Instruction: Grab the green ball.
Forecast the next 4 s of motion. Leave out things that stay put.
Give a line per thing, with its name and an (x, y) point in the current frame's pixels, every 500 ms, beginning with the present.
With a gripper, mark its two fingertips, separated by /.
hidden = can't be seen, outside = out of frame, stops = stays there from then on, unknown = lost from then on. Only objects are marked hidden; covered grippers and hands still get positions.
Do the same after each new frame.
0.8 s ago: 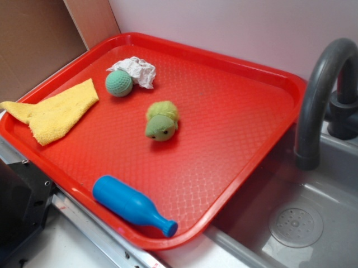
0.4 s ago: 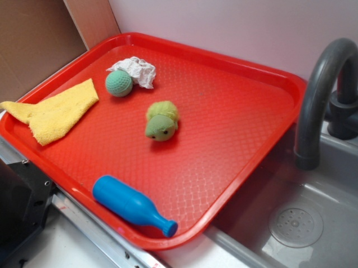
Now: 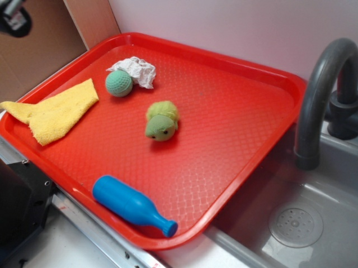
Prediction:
robot's right gripper: outside/(23, 36) (44, 33)/(74, 46) (77, 62)/(105, 72) (91, 85)/(117, 93) (103, 93)/(129, 102) (110, 96)/(134, 105) (118, 96)/(132, 101) (99, 88)/(113, 93) (60, 62)/(75, 65)

